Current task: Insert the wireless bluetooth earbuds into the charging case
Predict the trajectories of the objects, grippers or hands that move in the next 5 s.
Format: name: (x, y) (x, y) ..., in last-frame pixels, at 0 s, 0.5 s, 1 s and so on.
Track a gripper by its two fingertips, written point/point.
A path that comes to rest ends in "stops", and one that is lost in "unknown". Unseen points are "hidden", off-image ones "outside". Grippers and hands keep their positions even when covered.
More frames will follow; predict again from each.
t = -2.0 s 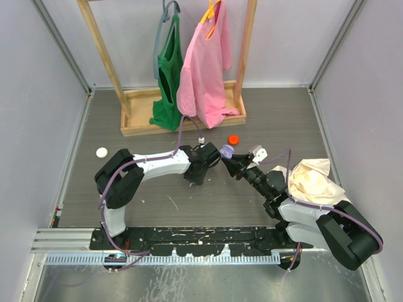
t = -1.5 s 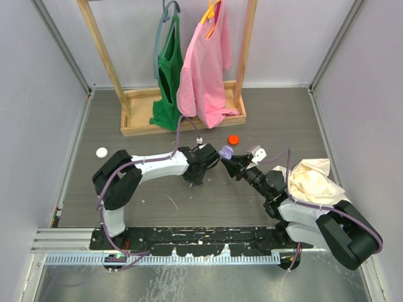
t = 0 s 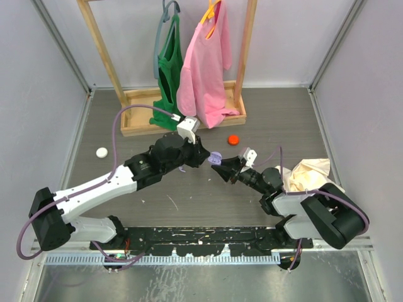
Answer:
robot's left gripper: (206, 152)/(209, 153) (216, 153)/(219, 155) (219, 157)/(222, 159) (218, 158)/(220, 161) (217, 158)/(221, 162) (209, 154)/(219, 161) (187, 158)/(200, 163) (175, 164)/(189, 166) (172, 169)/(185, 169) stops

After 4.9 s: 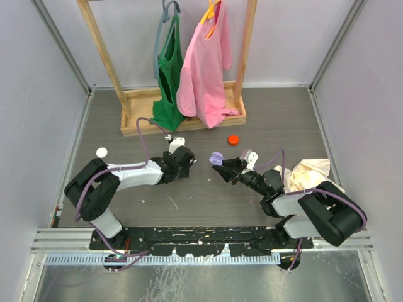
robot's left gripper: (173, 169)/(184, 170) (168, 170)/(178, 170) (170, 167)/(180, 167) (176, 164)/(182, 165) (176, 165)/(182, 166) (177, 167)/(182, 168) (177, 167)/(182, 168) (178, 167)/(181, 168) (173, 170)/(176, 171) (174, 158)/(178, 158) (187, 151)/(190, 152)

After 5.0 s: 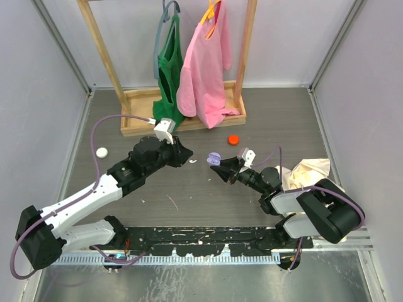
robot's left gripper: (188, 151)/(192, 152) (203, 149)/(206, 151) (209, 150)/(212, 152) (212, 152)/(214, 154) (212, 155)/(215, 157) (211, 156)/(214, 158) (210, 158)/(214, 161) (206, 157)/(213, 162) (200, 159)/(209, 163) (194, 156)/(204, 160) (189, 151)/(203, 157)

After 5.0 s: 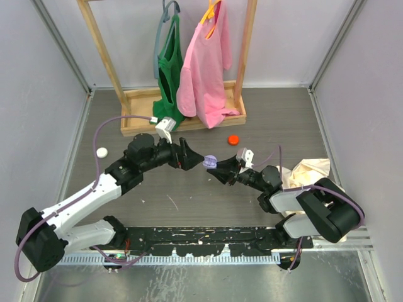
purple charging case: (210, 162) (203, 165) (202, 166) (201, 166) (204, 165) (209, 163) (229, 151) (246, 144) stops
robot's left gripper: (189, 152)/(203, 157) (194, 159)/(205, 162) (200, 162)/(208, 164) (202, 162)/(207, 165) (198, 162)/(204, 167) (164, 152)/(181, 157) (133, 155)/(157, 158) (122, 159)/(147, 161) (119, 159)/(144, 160) (118, 159)/(143, 160) (114, 159)/(140, 159)
robot's right gripper: (207, 169)/(210, 163) (200, 172)/(201, 166) (198, 173)/(199, 167) (198, 174)/(199, 168) (198, 177)/(199, 171) (206, 167)/(209, 163) (229, 155)/(233, 155) (243, 147)/(247, 149) (240, 145)/(245, 147) (242, 143)/(251, 147) (247, 148)/(261, 151)

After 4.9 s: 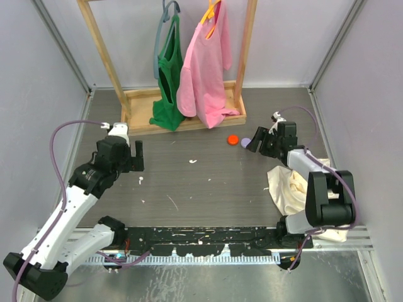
white charging case: hidden hidden hidden hidden hidden (102, 152) (105, 153) (119, 153) (143, 161) (164, 166) (178, 166)
robot's left gripper: (115, 159)/(140, 159) (105, 160)/(129, 154) (96, 162)/(115, 148) (94, 162)/(107, 144) (95, 158)/(105, 142) (97, 159)/(105, 148) (101, 158)/(107, 150) (116, 158)/(122, 149) (138, 165)/(147, 158) (164, 170)/(172, 163) (179, 168)/(185, 160)
robot's right gripper: (247, 147)/(260, 151) (244, 149)/(259, 152) (242, 145)/(260, 147) (245, 147)/(264, 149) (245, 148)/(264, 150) (243, 149)/(262, 150) (241, 150)/(259, 150) (232, 153)/(248, 150) (222, 162)/(235, 159) (210, 170)/(223, 162) (197, 175)/(210, 165)

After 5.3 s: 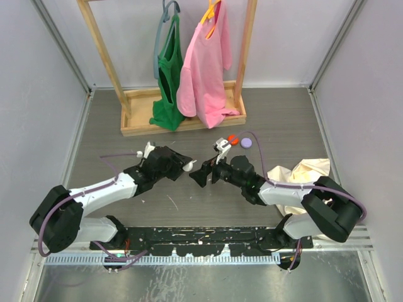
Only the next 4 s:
white charging case: (188, 166) (192, 165) (193, 166) (196, 166) (203, 165) (207, 165) (206, 168) (205, 172) (204, 172)
robot's left gripper: (185, 168)/(190, 159) (190, 167)/(194, 158) (191, 167)/(195, 158) (190, 171)/(198, 156) (182, 161)/(198, 159) (190, 165)/(203, 177) (196, 162)/(203, 179) (202, 165)/(205, 179) (203, 172)/(204, 179)
robot's right gripper: (190, 173)/(203, 163) (190, 167)/(199, 161) (192, 165)/(198, 161) (194, 169)/(197, 166) (204, 165)/(208, 162) (208, 164)/(210, 160) (207, 169)/(209, 164) (206, 175)/(207, 170) (205, 174)/(206, 170)

